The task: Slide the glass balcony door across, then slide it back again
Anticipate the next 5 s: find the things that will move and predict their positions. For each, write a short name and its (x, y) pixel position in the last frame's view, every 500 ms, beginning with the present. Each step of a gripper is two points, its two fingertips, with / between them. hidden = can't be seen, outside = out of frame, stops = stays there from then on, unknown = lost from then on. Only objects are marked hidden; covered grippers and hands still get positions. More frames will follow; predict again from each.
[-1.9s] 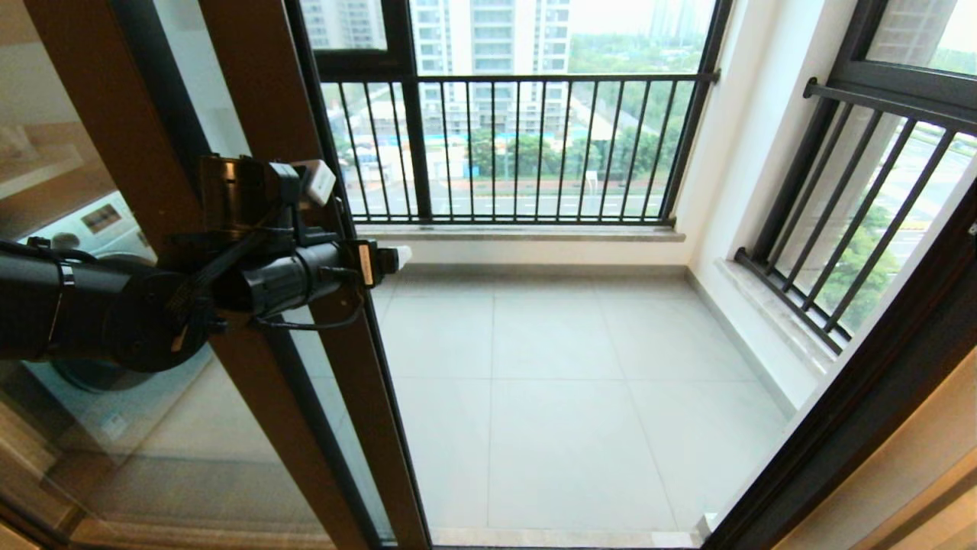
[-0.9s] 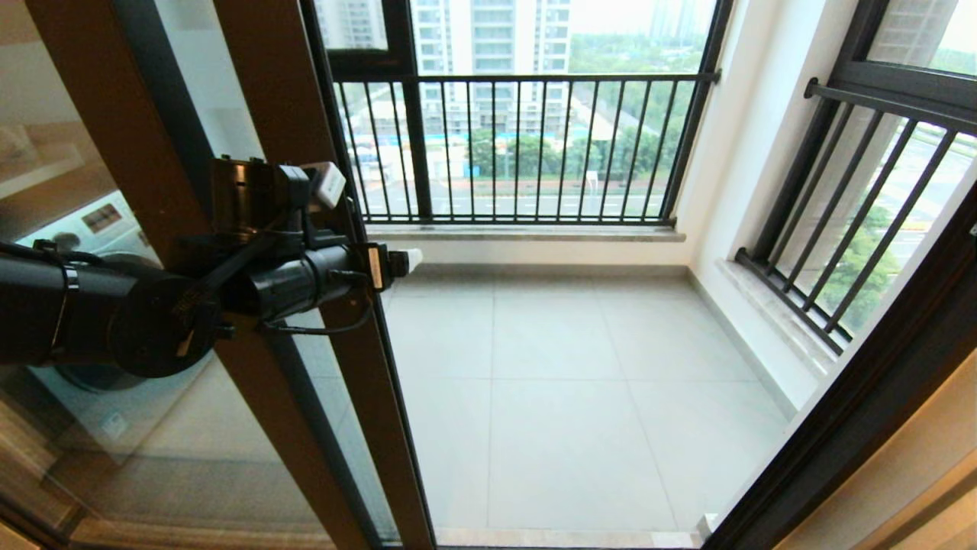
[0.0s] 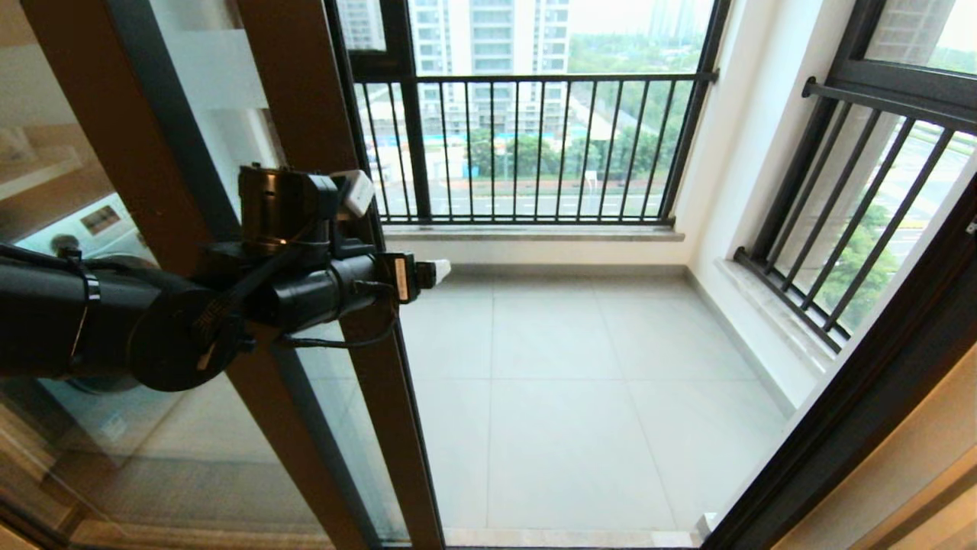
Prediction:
sliding glass door: (232, 272) (232, 272) (232, 272) (232, 272) (232, 272) (234, 272) (238, 270) (251, 269) (261, 269) (268, 269) (274, 268)
left gripper: (450, 264)/(443, 267) (435, 257)/(429, 260) (431, 256)/(425, 259) (433, 246)/(427, 249) (437, 244)/(430, 247) (441, 246)/(435, 249) (446, 246)/(440, 249) (468, 255)/(460, 258) (485, 258)/(477, 261) (498, 256)/(490, 259) (510, 256)/(503, 259)

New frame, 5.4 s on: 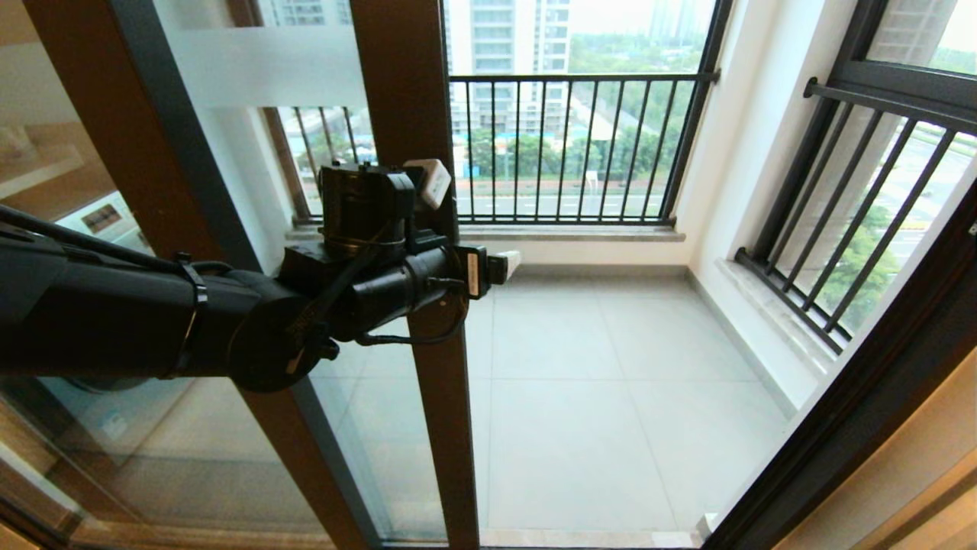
sliding glass door: (279, 267) (290, 267) (295, 266) (304, 265) (322, 263) (331, 263) stops
left gripper: (521, 255)/(513, 258) (538, 259)/(531, 262) (548, 259)/(540, 262) (563, 259)/(555, 262) (595, 266)/(587, 267) (616, 273)/(608, 275) (617, 277)/(610, 278) (614, 249)/(606, 252) (598, 215)/(590, 218) (579, 215)/(571, 218) (561, 226)/(553, 229)

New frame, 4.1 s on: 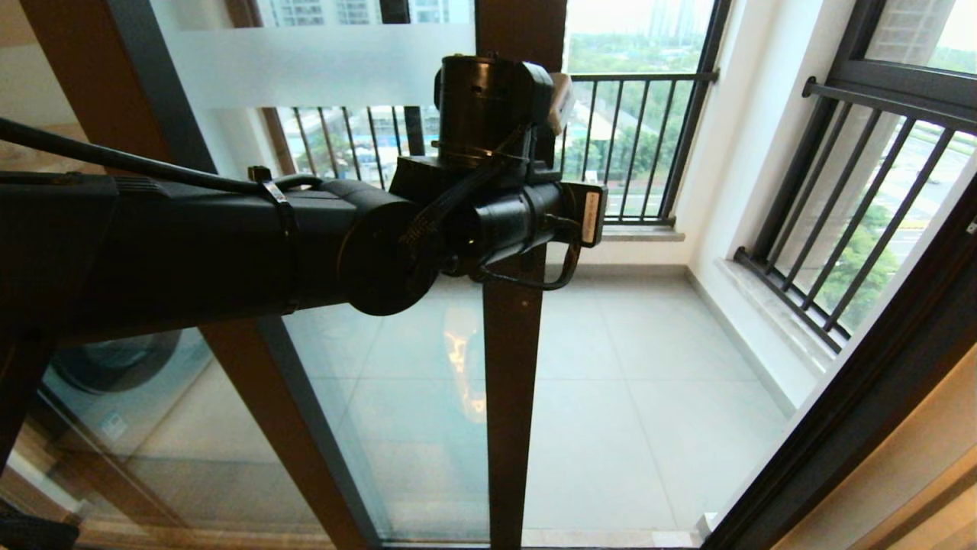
left gripper: (592, 206)/(585, 209) (574, 218)/(567, 221) (556, 229)/(549, 232) (542, 239)/(534, 242) (540, 245)/(533, 247) (539, 251)/(531, 251) (536, 250)/(529, 250) (535, 249)/(528, 249) (539, 254)/(533, 254) (545, 257)/(538, 257) (561, 262)/(555, 262)

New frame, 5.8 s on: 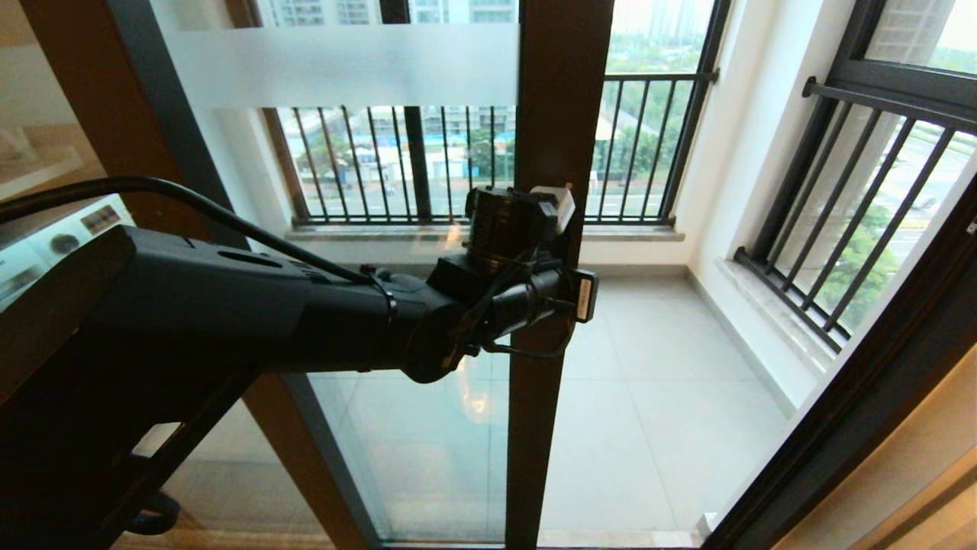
left gripper: (585, 277)/(577, 277) (555, 259)/(547, 259) (453, 235)/(444, 235) outside outside outside outside outside outside outside outside

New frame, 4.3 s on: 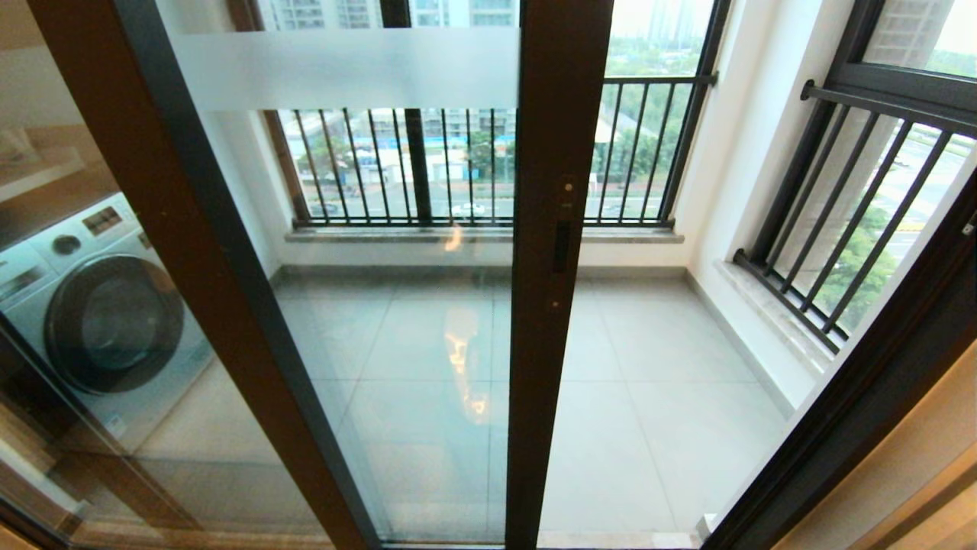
right gripper: outside outside outside outside outside (667, 271)/(674, 267) (603, 259)/(609, 254) (586, 267)/(592, 262) (573, 253)/(579, 249) (568, 255)/(574, 252) (565, 257)/(571, 254)

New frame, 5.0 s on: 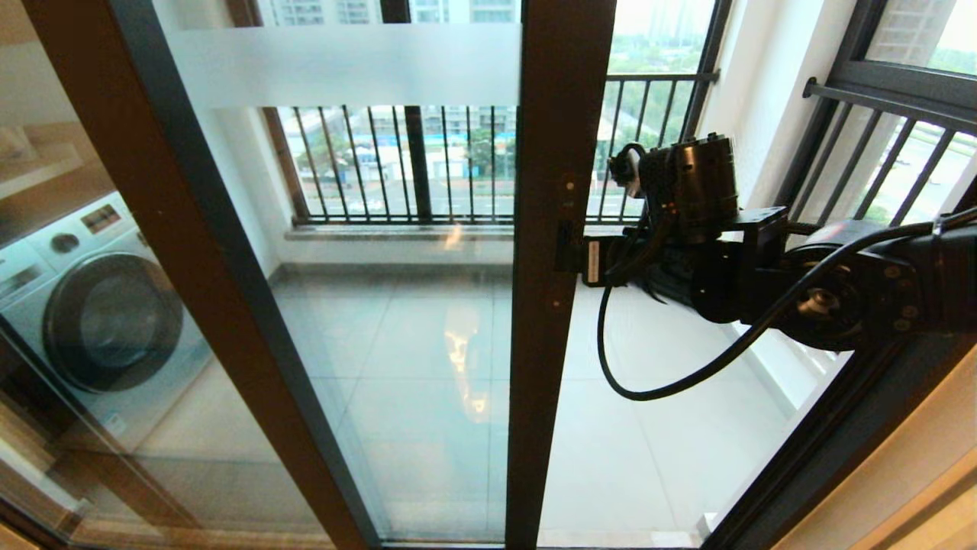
sliding glass door: (359, 260) (359, 260) (359, 260) (360, 260) (362, 260) (369, 260) (380, 259) (392, 258) (399, 258) stops
right gripper: (565, 257)/(571, 254) (566, 257)/(572, 254) (567, 257)/(573, 254) (569, 258)/(576, 255) (571, 257)/(577, 254) (581, 255)/(587, 252) (598, 255)/(604, 251) (615, 254)/(621, 251) (625, 253)/(631, 250) (629, 251)/(635, 248) (632, 249)/(639, 246)

